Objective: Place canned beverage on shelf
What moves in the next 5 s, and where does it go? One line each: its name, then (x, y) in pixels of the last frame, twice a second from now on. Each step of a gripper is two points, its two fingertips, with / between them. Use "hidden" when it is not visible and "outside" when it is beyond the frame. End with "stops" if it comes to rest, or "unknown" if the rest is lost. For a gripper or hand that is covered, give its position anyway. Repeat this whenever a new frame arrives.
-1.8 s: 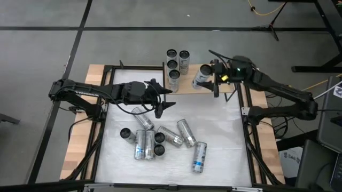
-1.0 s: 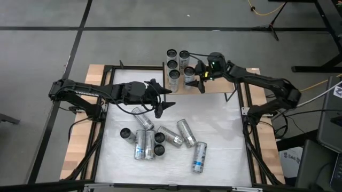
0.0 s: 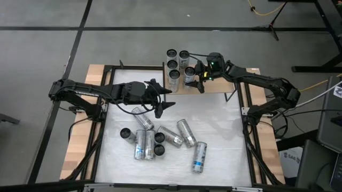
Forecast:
silver beverage can: (189, 78) (189, 78) (189, 78) (189, 77) (189, 76) (189, 76) (185, 75) (183, 74) (183, 74) stops
robot's right gripper: (186, 84)/(186, 75) (186, 84)/(186, 75) (186, 84)/(187, 73) (193, 80)/(196, 69) (198, 87)/(202, 77) (194, 87)/(198, 80) (188, 84)/(190, 79) (186, 84)/(189, 80) (184, 93)/(186, 89) (182, 89)/(185, 84) (183, 83)/(187, 79)

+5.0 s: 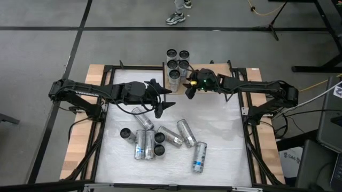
robot's left gripper: (172, 92)/(175, 103) (172, 92)/(175, 103) (172, 92)/(175, 103) (171, 95)/(174, 106) (171, 100)/(172, 110) stops
robot's right gripper: (183, 83)/(187, 79) (182, 82)/(186, 77) (182, 82)/(186, 78) (192, 87)/(195, 82) (194, 91)/(196, 86) (194, 91)/(196, 86) (193, 92)/(197, 86) (195, 98)/(200, 88) (201, 121)/(205, 115) (204, 138)/(212, 135) (201, 150)/(211, 148)

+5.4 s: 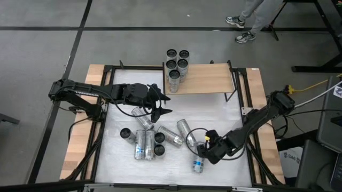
silver can with blue band: (199, 157) (199, 158) (200, 157) (201, 151) (201, 144) (201, 132) (198, 119) (196, 116) stops
robot's right gripper: (199, 151)/(209, 149) (194, 152)/(205, 151) (193, 152)/(204, 151) (195, 151)/(203, 150) (197, 145)/(205, 144) (195, 126)/(202, 123) (195, 113)/(202, 108) (191, 113)/(200, 108) (190, 116)/(198, 111) (189, 117)/(198, 112) (189, 119)/(199, 113)

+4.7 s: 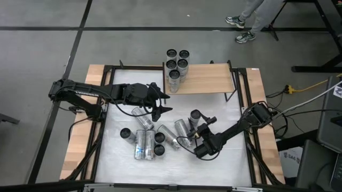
robot's right gripper: (189, 118)/(198, 112) (189, 122)/(199, 114) (192, 121)/(203, 113) (194, 121)/(205, 112) (199, 123)/(207, 111) (205, 124)/(207, 109) (203, 121)/(199, 107) (201, 121)/(194, 108) (200, 122)/(193, 109) (203, 121)/(195, 110) (202, 120)/(194, 108)

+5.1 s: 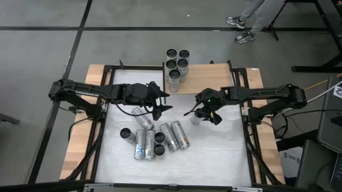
silver can with blue band: (197, 117) (197, 117) (197, 117) (197, 117) (196, 114) (194, 110) (192, 105) (193, 96) (193, 84) (192, 80) (190, 80)
robot's right gripper: (202, 120)/(194, 108) (202, 120)/(194, 108) (203, 119)/(194, 109) (202, 119)/(195, 110) (200, 118)/(195, 110) (196, 115)/(193, 106) (195, 109)/(193, 99) (196, 98)/(194, 87) (195, 85)/(196, 75) (193, 82)/(193, 72) (192, 82)/(193, 72)

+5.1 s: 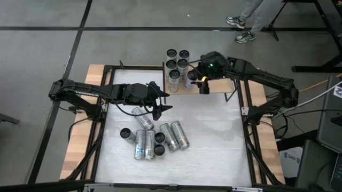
robot's right gripper: (191, 82)/(192, 71) (191, 81)/(192, 71) (191, 81)/(192, 71) (191, 83)/(192, 69) (194, 80)/(196, 65) (208, 80)/(211, 65) (206, 82)/(212, 69) (199, 81)/(205, 70) (192, 82)/(198, 71) stops

